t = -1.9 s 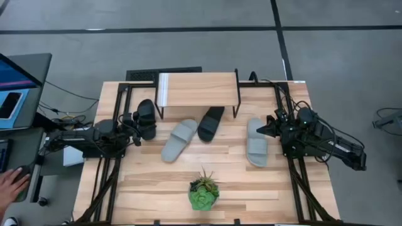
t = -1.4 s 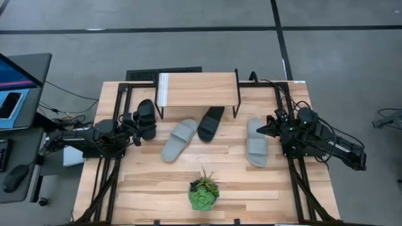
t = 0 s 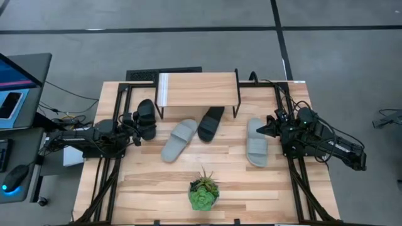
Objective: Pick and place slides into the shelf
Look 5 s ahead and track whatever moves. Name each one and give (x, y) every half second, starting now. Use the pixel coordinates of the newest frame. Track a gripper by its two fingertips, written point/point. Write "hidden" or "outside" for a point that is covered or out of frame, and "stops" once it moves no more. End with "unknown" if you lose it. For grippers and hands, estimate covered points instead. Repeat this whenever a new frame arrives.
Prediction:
robot's left gripper: (156, 122)/(156, 126) (156, 122)/(156, 126) (156, 122)/(156, 126) (156, 122)/(156, 126) (156, 122)/(156, 126) (156, 123)/(156, 127) (156, 123)/(156, 127) (156, 123)/(156, 127) (159, 126)/(159, 131) (168, 134)/(168, 140) (177, 134)/(176, 140)
robot's right gripper: (256, 131)/(256, 131) (256, 131)/(256, 131) (256, 131)/(256, 130) (266, 118)/(266, 118) (277, 95)/(277, 95) (264, 98)/(265, 98) (268, 126)/(268, 126) (263, 125)/(263, 125) (264, 124)/(264, 124) (265, 123)/(265, 123) (271, 121)/(271, 121)

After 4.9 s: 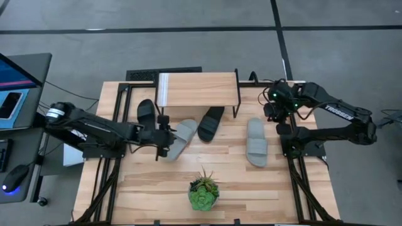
gray slide sandal: (179, 141) (179, 141) (179, 141) (179, 141) (180, 137) (181, 135) (181, 136) (183, 140) (183, 133) (182, 100) (176, 82)
robot's left gripper: (177, 131)/(177, 137) (179, 131)/(178, 137) (179, 134)/(178, 139) (178, 132)/(177, 138) (180, 129)/(179, 134) (183, 128)/(182, 133) (182, 130)/(182, 130) (181, 136)/(181, 136) (178, 133)/(178, 133) (177, 96)/(177, 96) (173, 71)/(173, 71)
robot's right gripper: (268, 121)/(268, 121) (274, 121)/(274, 121) (276, 121)/(276, 121) (276, 121)/(276, 121) (276, 122)/(276, 122) (276, 122)/(276, 122) (278, 122)/(278, 122) (278, 122)/(278, 122) (278, 122)/(278, 122) (280, 125)/(280, 125) (281, 125)/(281, 125)

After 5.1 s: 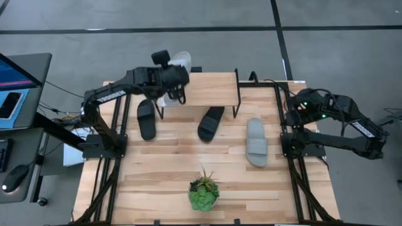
gray slide sandal: (175, 78) (173, 70) (174, 79) (172, 83) (170, 84) (169, 85) stops
robot's left gripper: (175, 69)/(175, 69) (170, 61)/(170, 61) (175, 71)/(175, 71) (172, 75)/(172, 75) (170, 75)/(170, 75) (169, 77)/(169, 77) (169, 79)/(169, 80) (169, 81)/(169, 82) (169, 83)/(169, 84) (166, 79)/(167, 86) (167, 80)/(168, 88)

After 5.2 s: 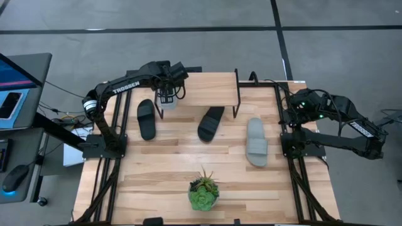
robot's left gripper: (167, 80)/(167, 88) (155, 76)/(156, 84) (158, 74)/(163, 81) (172, 95)/(175, 104) (171, 118)/(172, 125) (163, 122)/(163, 130) stops
robot's right gripper: (278, 124)/(278, 124) (277, 123)/(277, 123) (273, 115)/(273, 115) (278, 109)/(278, 109) (278, 109)/(278, 109) (282, 119)/(282, 119) (271, 123)/(272, 123) (264, 128)/(266, 125) (260, 123)/(261, 120) (267, 139)/(267, 136) (267, 145)/(266, 142)

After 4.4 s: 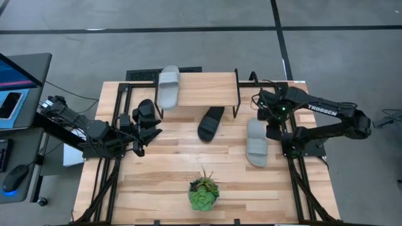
robot's right gripper: (267, 135)/(267, 131) (268, 146)/(267, 142) (260, 144)/(260, 140) (259, 141)/(258, 138) (258, 144)/(257, 140) (256, 142)/(256, 139) (257, 141)/(256, 138) (263, 138)/(263, 135) (257, 139)/(257, 135) (257, 135)/(258, 131) (259, 128)/(259, 125)

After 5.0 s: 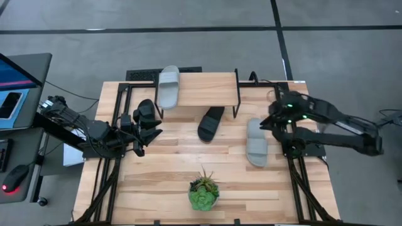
gray slide sandal: (256, 143) (256, 143) (256, 143) (256, 143) (256, 145) (255, 148) (254, 149) (252, 146) (249, 121) (253, 89) (256, 61)
robot's left gripper: (162, 122)/(163, 130) (162, 122)/(163, 129) (162, 122)/(163, 129) (162, 122)/(163, 130) (162, 123)/(163, 130) (162, 123)/(163, 130) (162, 123)/(163, 131) (163, 123)/(163, 131) (163, 123)/(164, 131) (165, 125)/(166, 132) (181, 124)/(183, 131)
robot's right gripper: (259, 128)/(259, 125) (260, 142)/(261, 140) (260, 144)/(261, 142) (258, 143)/(261, 137) (257, 144)/(260, 137) (260, 154)/(261, 148) (255, 155)/(255, 155) (253, 151)/(253, 151) (249, 126)/(249, 126) (261, 86)/(261, 86) (260, 69)/(260, 69)

